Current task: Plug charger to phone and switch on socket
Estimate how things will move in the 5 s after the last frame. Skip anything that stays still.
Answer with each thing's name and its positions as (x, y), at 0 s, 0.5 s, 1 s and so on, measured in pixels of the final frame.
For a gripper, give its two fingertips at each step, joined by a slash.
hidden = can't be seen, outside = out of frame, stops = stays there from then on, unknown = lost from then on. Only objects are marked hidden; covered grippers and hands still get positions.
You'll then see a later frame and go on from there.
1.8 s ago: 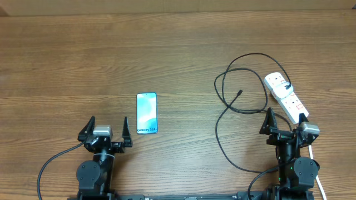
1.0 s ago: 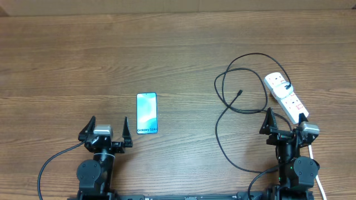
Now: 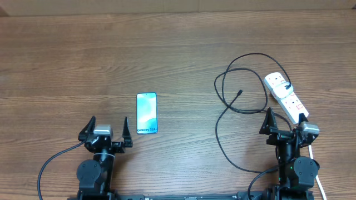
robot's left gripper: (94, 117)/(125, 118) (104, 116)/(133, 120) (114, 114)/(140, 120) (123, 88)/(151, 93) (137, 85)/(164, 89) (136, 99)/(162, 99) (135, 106)/(160, 103) (134, 105)/(158, 102) (134, 108)/(158, 106) (134, 110)/(157, 109) (136, 111)/(154, 110)

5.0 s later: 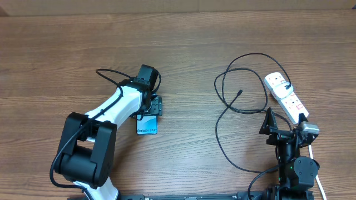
blue-screen Galaxy phone: (147, 114) (146, 118) (147, 110) (156, 98) (164, 96) (164, 96) (162, 94) (155, 96) (152, 97) (153, 96) (162, 84)
robot's left gripper: (136, 111)/(154, 110) (136, 112)/(154, 111) (136, 104)/(155, 103) (149, 85)/(169, 82) (158, 97)/(173, 88) (158, 96)/(170, 83) (156, 96)/(168, 82) (149, 98)/(163, 86) (147, 98)/(161, 87) (147, 97)/(161, 85) (157, 81)/(171, 69)
robot's right gripper: (270, 110)/(299, 114) (270, 109)/(300, 114) (270, 110)/(299, 114) (270, 110)/(299, 114) (270, 109)/(299, 114) (270, 110)/(299, 114) (270, 109)/(299, 114) (270, 109)/(299, 114) (256, 112)/(265, 115) (246, 118)/(252, 118) (238, 111)/(249, 112)

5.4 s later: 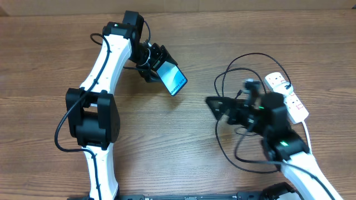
blue-screen Galaxy phone: (169, 76) (173, 74) (177, 74) (180, 76) (181, 76) (182, 77) (190, 72) (196, 67) (194, 61) (187, 58) (179, 60)
robot's left gripper: (162, 78)/(175, 64) (166, 78)/(178, 63) (171, 79)/(183, 64) (172, 79)/(183, 63) (175, 79)/(186, 64) (171, 79)/(187, 59) (155, 66)/(175, 56) (154, 60)/(175, 54) (154, 66)/(172, 65) (171, 65)/(179, 57) (171, 60)/(175, 50)
robot's right gripper: (204, 99)/(222, 100) (176, 86)/(195, 86) (176, 76)/(191, 77) (180, 77)/(187, 78) (184, 79)/(186, 80) (186, 81)/(186, 81) (192, 76)/(192, 76) (203, 72)/(203, 72) (202, 65)/(202, 65) (194, 58)/(194, 58) (182, 66)/(182, 66)

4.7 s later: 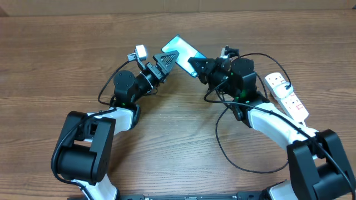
blue-screen Galaxy phone: (185, 56) (175, 63) (177, 59) (173, 58) (170, 63) (162, 62) (153, 62) (148, 61) (153, 60) (159, 58) (161, 59)
robot's left gripper: (172, 61)/(178, 53) (171, 58)/(173, 47) (172, 56)/(170, 46) (171, 54)/(170, 48) (172, 55)/(171, 51) (172, 55)/(172, 55) (151, 63)/(151, 62) (156, 55)/(156, 54) (164, 55)/(164, 55) (166, 54)/(166, 53) (167, 54)/(167, 54)
robot's right gripper: (191, 61)/(191, 61) (180, 67)/(180, 67) (182, 64)/(182, 64) (179, 64)/(179, 64) (175, 68)/(175, 68) (173, 65)/(175, 70) (204, 66)/(214, 81) (213, 80)/(229, 93) (226, 89)/(244, 100) (233, 91)/(244, 98) (233, 94)/(241, 100)

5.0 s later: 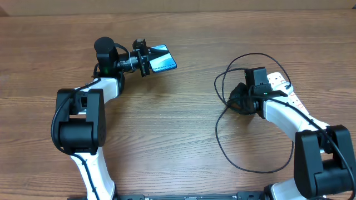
blue-screen Galaxy phone: (161, 59) (161, 59) (161, 59) (161, 59) (162, 63) (162, 67) (164, 68) (166, 69) (171, 71) (172, 73) (164, 69)
black charger cable plug: hidden hidden hidden hidden (228, 86) (219, 94) (203, 100) (185, 104) (177, 104) hidden hidden
robot's left gripper: (167, 54)/(167, 54) (167, 54)/(167, 54) (167, 55)/(167, 54) (167, 55)/(167, 54) (167, 57)/(167, 57) (168, 62)/(168, 62) (174, 64)/(174, 64) (174, 62)/(174, 62) (178, 66)/(179, 66) (180, 68)/(180, 68) (172, 64)/(172, 63)
robot's right gripper: (233, 94)/(241, 100) (233, 96)/(236, 98) (236, 96)/(239, 99) (237, 96)/(237, 96) (231, 95)/(231, 95) (220, 99)/(220, 99) (192, 117)/(192, 117) (183, 116)/(183, 116) (179, 111)/(179, 111) (176, 106)/(176, 106) (174, 111)/(188, 114)

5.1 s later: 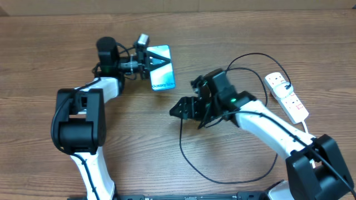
blue-screen Galaxy phone: (161, 68) (145, 64) (144, 65) (144, 67) (144, 67) (143, 67) (146, 67) (162, 68) (160, 56) stops
black charger cable plug: hidden hidden hidden hidden hidden hidden hidden (164, 103) (171, 92) (169, 90) (170, 86)
robot's left gripper: (167, 62)/(167, 62) (151, 57)/(151, 57) (151, 60)/(151, 60) (151, 61)/(151, 61) (151, 61)/(151, 61) (151, 61)/(151, 61) (152, 61)/(152, 61) (170, 63)/(170, 63) (168, 50)/(168, 49) stops
robot's right gripper: (172, 114)/(187, 115) (179, 106)/(197, 106) (177, 103)/(193, 100) (180, 108)/(190, 106) (179, 112)/(185, 110) (182, 111)/(182, 111) (174, 111)/(174, 111) (167, 107)/(167, 107) (173, 97)/(173, 97) (171, 95)/(171, 95) (172, 91)/(172, 91)

